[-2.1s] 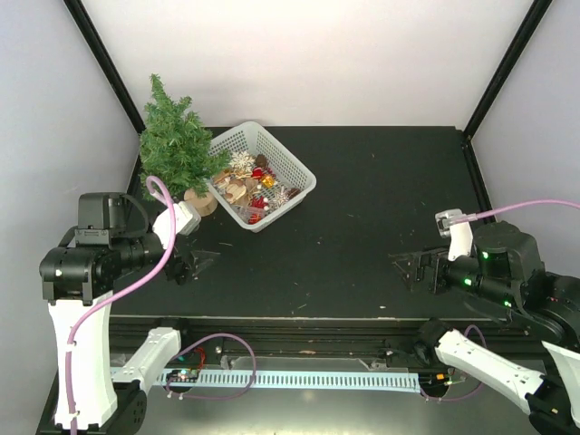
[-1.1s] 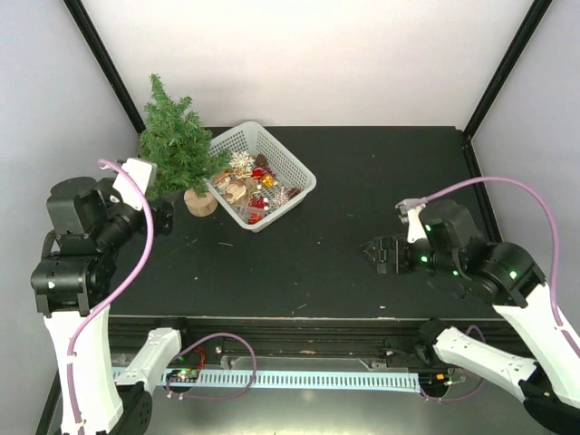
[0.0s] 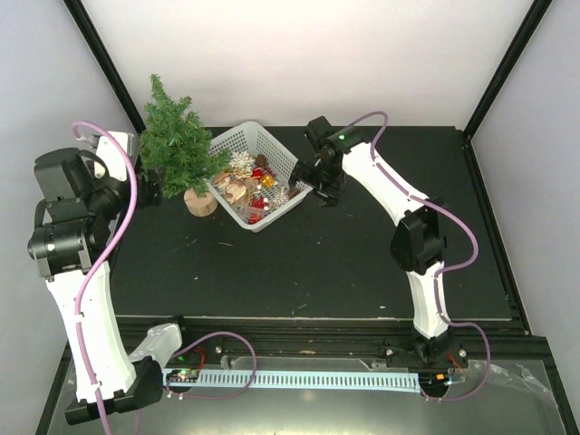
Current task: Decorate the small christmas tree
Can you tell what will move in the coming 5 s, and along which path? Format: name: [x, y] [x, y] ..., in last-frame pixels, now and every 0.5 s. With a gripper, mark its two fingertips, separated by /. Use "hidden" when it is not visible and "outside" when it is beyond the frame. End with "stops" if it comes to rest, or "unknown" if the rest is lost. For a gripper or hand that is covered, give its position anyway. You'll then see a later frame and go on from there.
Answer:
white plastic basket: [259, 176] [259, 176] [262, 177] [282, 186] [340, 201] [395, 216] [401, 218] stops
gold gift box ornament: [267, 180] [267, 180] [271, 182] [297, 190] [353, 206] [408, 227] [413, 231] [413, 231] hidden hidden hidden
string lights with battery box: [256, 207] [256, 207] [261, 208] [293, 217] [349, 233] [395, 251] stops
robot's left gripper: [121, 164]/[163, 168] [124, 168]/[166, 172] [127, 173]/[167, 176] [128, 174]/[168, 177] [127, 174]/[167, 176] [129, 173]/[167, 174] [131, 172]/[169, 173] [135, 168]/[172, 172] [142, 151]/[176, 161] [140, 121]/[167, 129] [140, 94]/[167, 103]
robot's right gripper: [292, 190]/[320, 205] [287, 199]/[311, 215] [294, 195]/[310, 206] [337, 202]/[351, 214] [401, 214]/[412, 230] [460, 246]/[470, 267] [445, 227]/[460, 252] [394, 212]/[417, 233] [345, 229]/[373, 232] [345, 231]/[373, 235] [345, 237]/[373, 241]

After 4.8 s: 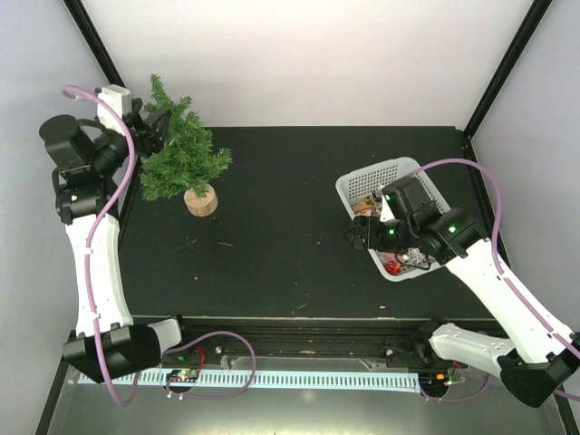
small christmas tree: [181, 154] [181, 154] [181, 154] [182, 155] [189, 156] [214, 162] [260, 180] [275, 198] stops
robot's left gripper: [140, 102]/[168, 111] [147, 82]/[171, 90] [158, 74]/[174, 80] [168, 77]/[169, 77] [175, 77]/[176, 77] [209, 81]/[209, 81] [253, 96]/[253, 97] [285, 123]/[285, 123] [282, 126]/[284, 129] [264, 115]/[279, 141] [198, 109]/[222, 129]
robot's right gripper: [345, 236]/[373, 239] [343, 238]/[371, 241] [341, 239]/[369, 243] [339, 244]/[367, 248] [340, 248]/[367, 252] [340, 250]/[368, 254] [341, 250]/[368, 254] [342, 252]/[370, 257] [343, 253]/[370, 258] [344, 251]/[373, 256] [376, 233]/[411, 242]

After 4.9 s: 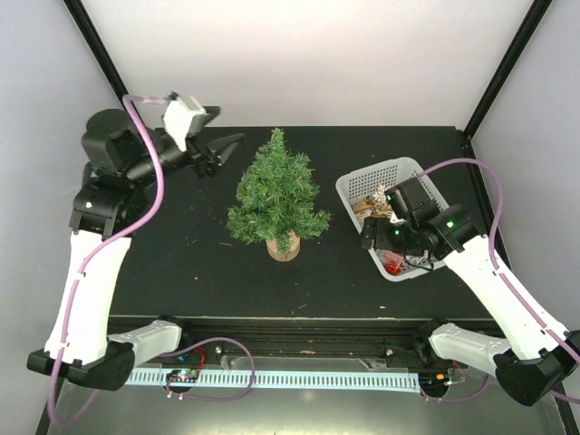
white plastic basket: [401, 218] [401, 218] [401, 219] [401, 220] [402, 223] [405, 235] stops
string lights with battery box: [397, 254] [397, 254] [397, 255] [397, 255] [399, 259] [400, 271] stops
robot's left gripper: [220, 110]/[242, 136] [191, 176]/[213, 184] [200, 198]/[216, 200] [197, 205]/[215, 209] [196, 201]/[215, 204] [201, 202]/[218, 203] [203, 203]/[219, 205] [203, 204]/[219, 205] [203, 207]/[220, 208] stops
robot's right gripper: [362, 236]/[397, 242] [393, 241]/[427, 250] [388, 254]/[417, 264] [384, 235]/[412, 247] [396, 247]/[421, 264] [382, 264]/[406, 281] [355, 245]/[377, 259] [401, 235]/[420, 250] [412, 244]/[429, 258] [412, 244]/[425, 255] [414, 245]/[423, 253]

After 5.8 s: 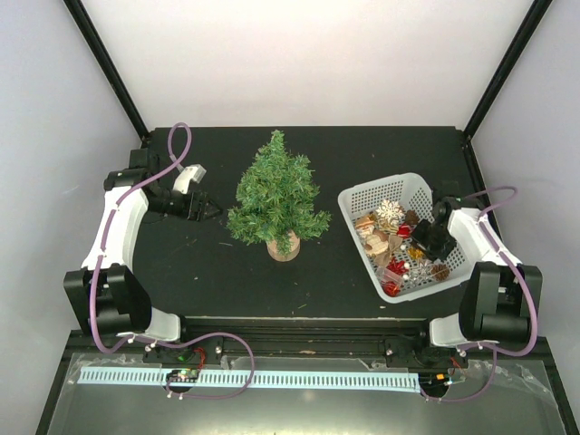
gold gift box ornament: [414, 252] hidden hidden hidden [327, 213] [322, 214] hidden [385, 232] [393, 226] stops
robot's right gripper: [415, 249]/[423, 255] [413, 252]/[419, 257] [417, 252]/[417, 252] [373, 223]/[373, 223] [339, 220]/[339, 220] [321, 228]/[321, 228] [378, 228]/[378, 228] [387, 232]/[394, 234] [411, 230]/[434, 238] [427, 254]/[442, 262] [425, 260]/[436, 265]

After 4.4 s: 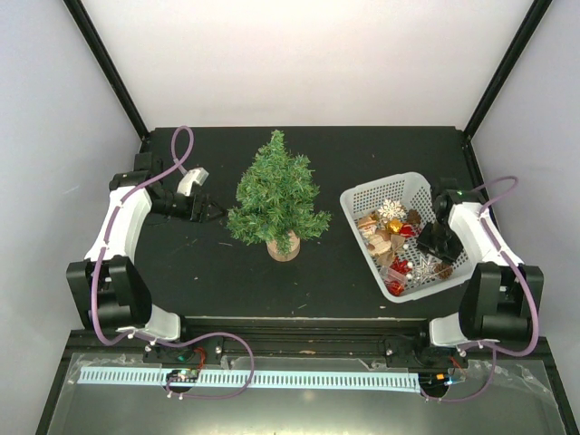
string lights with battery box: [401, 270] [401, 270] [402, 269] [406, 260] [410, 244] [416, 201] [411, 198] [412, 200] [406, 206] [411, 210] [405, 206]
robot's left gripper: [210, 214]/[225, 214] [209, 213]/[224, 214] [209, 212]/[224, 212] [195, 179]/[213, 184] [174, 141]/[200, 165] [222, 157]/[235, 193] [282, 173]/[287, 210] [353, 175]/[355, 214] [382, 158]/[384, 199] [411, 186]/[405, 225] [416, 185]/[413, 221]
robot's right gripper: [427, 254]/[442, 262] [425, 259]/[436, 265] [430, 261]/[430, 261] [432, 235]/[432, 235] [441, 192]/[441, 192] [457, 130]/[457, 130] [457, 108]/[457, 108] [454, 117]/[454, 117] [446, 138]/[446, 138] stops

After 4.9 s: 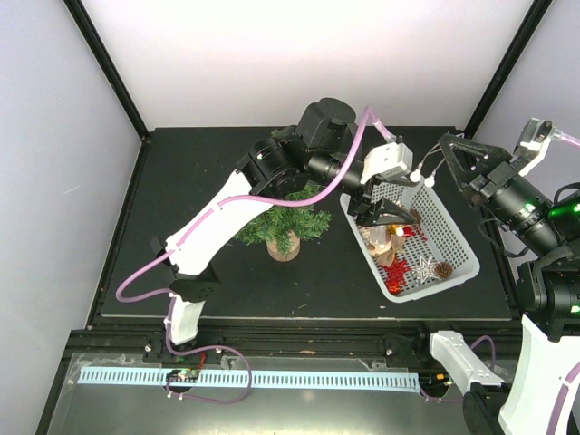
string lights with battery box: [404, 205] [411, 213] [407, 207] [397, 206] [384, 207] [372, 207] [354, 201] [335, 195] [326, 192] stops
robot's left gripper: [417, 186]/[413, 222] [395, 173]/[395, 210] [407, 174]/[405, 211] [411, 193]/[411, 193] [390, 182]/[390, 182] [364, 169]/[364, 169] [356, 155]/[356, 155] [324, 130]/[324, 130] [315, 120]/[315, 120] stops
robot's right gripper: [443, 137]/[443, 137] [440, 142]/[440, 142] [438, 142]/[438, 142] [441, 136]/[441, 136] [433, 155]/[433, 156] [428, 170]/[429, 182] [410, 214]/[418, 218] [397, 251]/[416, 266] [400, 265]/[420, 278] [386, 256]/[391, 279] [397, 225]/[420, 239]

